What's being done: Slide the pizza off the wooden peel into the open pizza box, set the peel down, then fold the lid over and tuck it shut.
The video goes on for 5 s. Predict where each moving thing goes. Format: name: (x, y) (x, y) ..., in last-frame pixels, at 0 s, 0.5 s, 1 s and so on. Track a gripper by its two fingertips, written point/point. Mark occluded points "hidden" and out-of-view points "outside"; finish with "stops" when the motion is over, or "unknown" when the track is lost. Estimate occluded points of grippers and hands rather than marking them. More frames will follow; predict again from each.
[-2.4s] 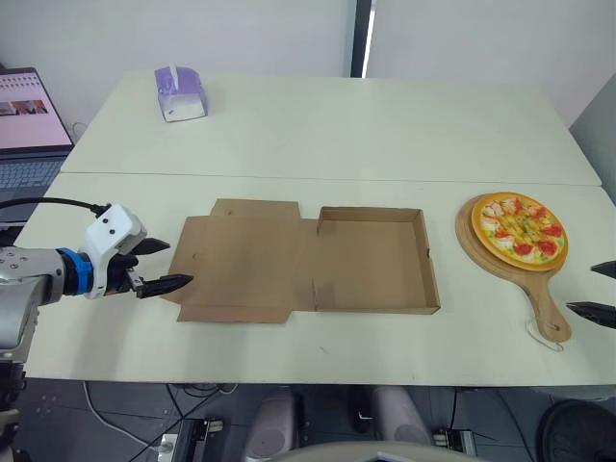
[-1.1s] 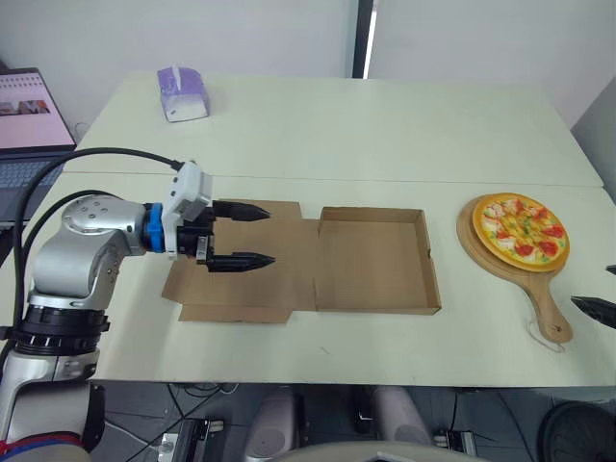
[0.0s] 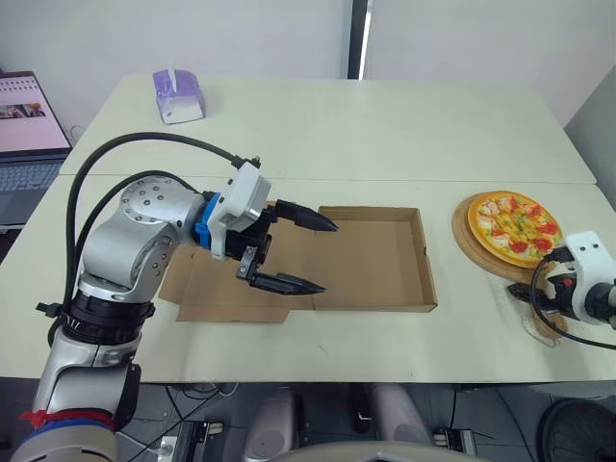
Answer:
pizza: (515, 229) (505, 221) (497, 200) (449, 187) (411, 210) (391, 238) (378, 254) (368, 263) stops
wooden pizza peel: (509, 249) (502, 243) (492, 222) (455, 210) (440, 204) (459, 208) (490, 216) (512, 238) (510, 249) (509, 250) (515, 254)
left gripper: (338, 228)/(325, 290) (336, 222)/(326, 282) (325, 205)/(321, 260) (297, 198)/(298, 251) (288, 199)/(290, 251) (298, 202)/(298, 257) (313, 205)/(311, 262) (332, 208)/(328, 268) (326, 200)/(329, 256) (226, 231)/(247, 249) (204, 262)/(214, 284)
right gripper: (532, 270)/(507, 287) (524, 280)/(513, 285) (518, 261)/(508, 265) (508, 230)/(495, 246) (503, 215)/(492, 237) (516, 226)/(505, 244) (538, 247)/(525, 259) (545, 278)/(530, 286) (575, 265)/(537, 281) (461, 197)/(440, 245) (400, 193)/(393, 249)

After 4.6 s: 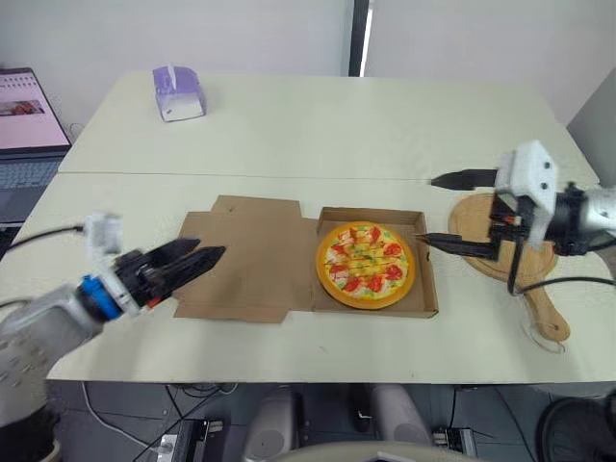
pizza: (367, 263) (372, 265) (373, 266) (374, 263) (374, 263) (374, 263) (369, 262) (329, 259) (342, 261) (356, 263) (361, 261)
wooden pizza peel: (509, 250) (516, 255) (519, 257) (519, 257) (519, 257) (519, 257) (519, 257) (521, 257) stops
cardboard pizza box: (300, 260) (307, 258) (308, 256) (308, 248) (309, 250) (309, 250) (301, 244) (280, 220) (319, 205) (362, 198) (376, 190)
left gripper: (201, 240)/(226, 247) (205, 268)/(211, 293) (208, 281)/(208, 303) (210, 280)/(211, 293) (203, 269)/(205, 279) (202, 271)/(204, 278) (196, 255)/(198, 260) (176, 189)/(177, 194) (236, 143)/(237, 148) (306, 117)/(307, 120) (331, 101)/(332, 104)
right gripper: (430, 182)/(415, 237) (392, 196)/(388, 252) (378, 202)/(379, 259) (378, 204)/(380, 262) (378, 205)/(379, 264) (379, 206)/(380, 264) (390, 184)/(379, 233) (410, 210)/(405, 219) (407, 242)/(404, 246) (431, 265)/(429, 268) (477, 152)/(451, 172)

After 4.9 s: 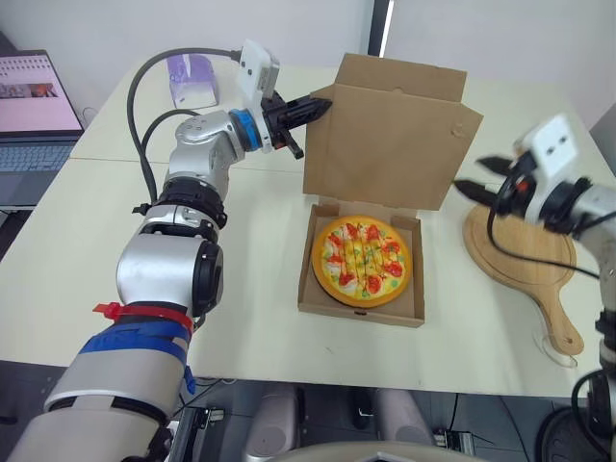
pizza: (361, 261) (363, 261) (363, 261) (374, 253) stops
cardboard pizza box: (375, 190) (377, 190) (377, 189) (391, 186) (393, 185) (391, 189) (389, 199) (386, 211) (385, 228) (387, 228) (389, 231)
left gripper: (331, 101)/(332, 104) (333, 101)/(334, 104) (333, 99)/(334, 102) (351, 96)/(352, 99) (347, 105)/(349, 108) (345, 113)/(347, 116) (342, 131)/(343, 134) (337, 146)/(339, 149) (340, 163)/(341, 166) (344, 163)/(345, 166) (342, 162)/(350, 173)
right gripper: (476, 161)/(452, 182) (478, 115)/(444, 135) (463, 120)/(459, 124) (479, 117)/(475, 121) (479, 122)/(475, 126) (476, 130)/(472, 133) (471, 139)/(467, 143) (462, 161)/(458, 165) (469, 191)/(460, 194) (525, 186)/(495, 194) (521, 179)/(492, 187)

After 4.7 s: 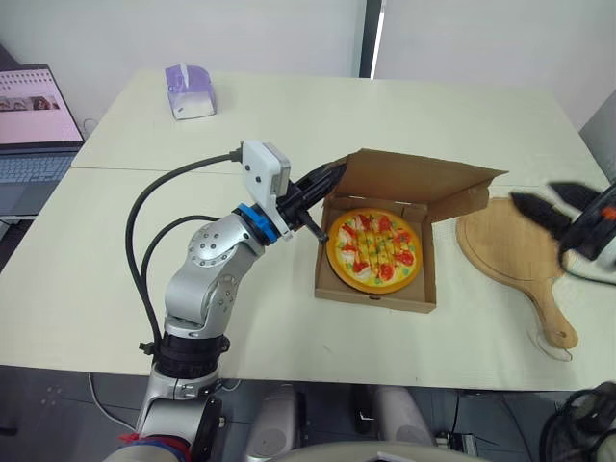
cardboard pizza box: (388, 228) (389, 233) (391, 238) (389, 237) (385, 234) (384, 234) (383, 233) (385, 225) (391, 211) (393, 209) (396, 208)
left gripper: (346, 164)/(346, 167) (340, 162)/(352, 177) (334, 160)/(358, 187) (318, 128)/(347, 157) (298, 116)/(321, 148) (293, 154)/(304, 187) (313, 174)/(316, 185) (325, 176)/(326, 179) (333, 166)/(334, 168) (340, 168)/(341, 170) (347, 170)/(348, 172)
right gripper: (548, 184)/(509, 193) (503, 175)/(480, 182) (458, 166)/(451, 170) (438, 166)/(437, 169) (436, 169)/(435, 172) (436, 168)/(436, 171) (437, 164)/(437, 167) (466, 184)/(452, 195) (514, 218)/(475, 244) (496, 200)/(472, 216) (478, 182)/(469, 189)

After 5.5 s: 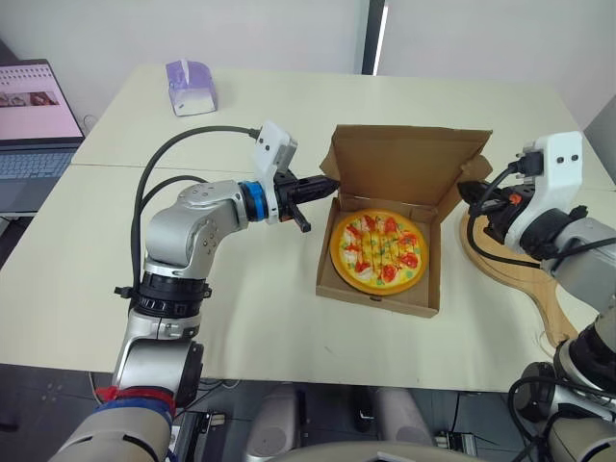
cardboard pizza box: (390, 218) (384, 237) (382, 246) (381, 251) (381, 255) (382, 258) (384, 261) (381, 261) stops
left gripper: (339, 182)/(340, 185) (331, 201)/(332, 205) (330, 211)/(331, 215) (329, 217)/(330, 221) (328, 219)/(329, 225) (325, 201)/(327, 216) (322, 183)/(326, 208) (348, 239)/(348, 243) (356, 250)/(356, 254) (357, 252)/(357, 256) (357, 256)/(357, 260)
right gripper: (460, 182)/(457, 185) (453, 200)/(450, 203) (473, 203)/(462, 211) (509, 202)/(485, 216) (530, 205)/(497, 222) (483, 223)/(464, 233) (436, 241)/(432, 245) (420, 254)/(418, 265) (433, 252)/(427, 293) (432, 257)/(424, 306) (422, 245)/(411, 292)

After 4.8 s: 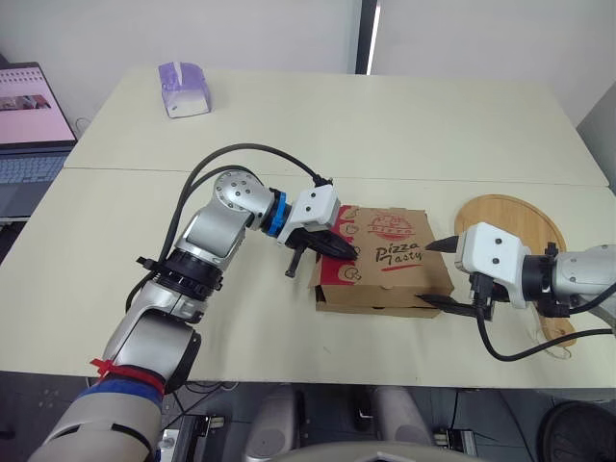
left gripper: (357, 253)/(357, 257) (357, 261)/(357, 265) (353, 269)/(352, 272) (349, 268)/(348, 272) (338, 267)/(337, 271) (323, 266)/(322, 270) (307, 266)/(306, 270) (307, 264)/(306, 268) (316, 243)/(316, 246) (325, 271)/(324, 275) (307, 252)/(307, 255)
right gripper: (424, 247)/(415, 295) (418, 242)/(405, 287) (440, 229)/(421, 273) (439, 261)/(433, 276) (434, 275)/(433, 279) (425, 279)/(424, 283) (416, 282)/(415, 286) (411, 287)/(411, 291) (409, 292)/(409, 295) (416, 284)/(415, 287) (442, 264)/(440, 267)

